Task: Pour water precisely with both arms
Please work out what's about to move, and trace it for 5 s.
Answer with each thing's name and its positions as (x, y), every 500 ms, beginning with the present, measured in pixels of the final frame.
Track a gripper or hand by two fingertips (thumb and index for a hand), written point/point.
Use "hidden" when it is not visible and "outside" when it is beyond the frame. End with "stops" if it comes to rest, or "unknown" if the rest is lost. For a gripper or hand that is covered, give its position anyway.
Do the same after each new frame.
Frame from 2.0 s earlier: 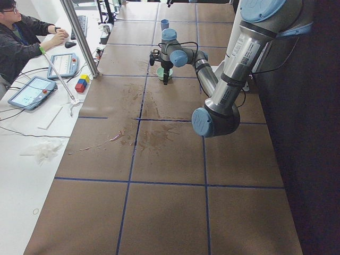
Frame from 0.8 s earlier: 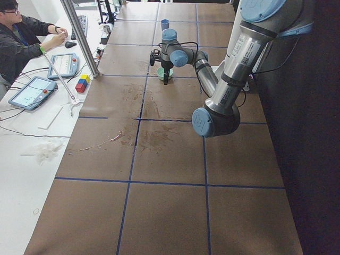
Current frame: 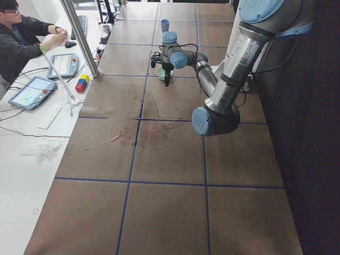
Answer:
light green bowl: (164, 74) (164, 74) (164, 74) (164, 74) (164, 74) (163, 72) (158, 69) (154, 81) (151, 101) (150, 120) hidden
hand on the right: (64, 34)/(67, 36) (64, 34)/(67, 36) (65, 34)/(68, 35) (65, 34)/(69, 35) (65, 34)/(69, 35) (65, 34)/(69, 35) (66, 34)/(70, 35) (66, 34)/(69, 35) (66, 33)/(70, 33) (68, 30)/(74, 29) (76, 24)/(82, 22)
robot's left gripper: (167, 86)/(168, 77) (165, 85)/(165, 76) (165, 84)/(164, 74) (168, 82)/(166, 74) (167, 79)/(167, 77) (167, 77)/(166, 77) (162, 75)/(162, 75) (157, 84)/(157, 84) (152, 106)/(152, 106) (151, 134)/(151, 134) (152, 144)/(152, 143)

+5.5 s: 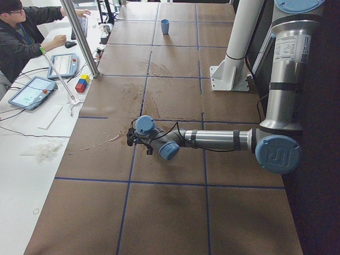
robot's left gripper: (152, 147)/(152, 147) (154, 148)/(154, 148) (156, 148)/(156, 148) (156, 149)/(156, 149) (155, 153)/(156, 144) (149, 156)/(152, 141) (140, 175)/(146, 158) (142, 186)/(146, 168) (141, 186)/(146, 167) (146, 189)/(150, 170) (147, 190)/(151, 171)

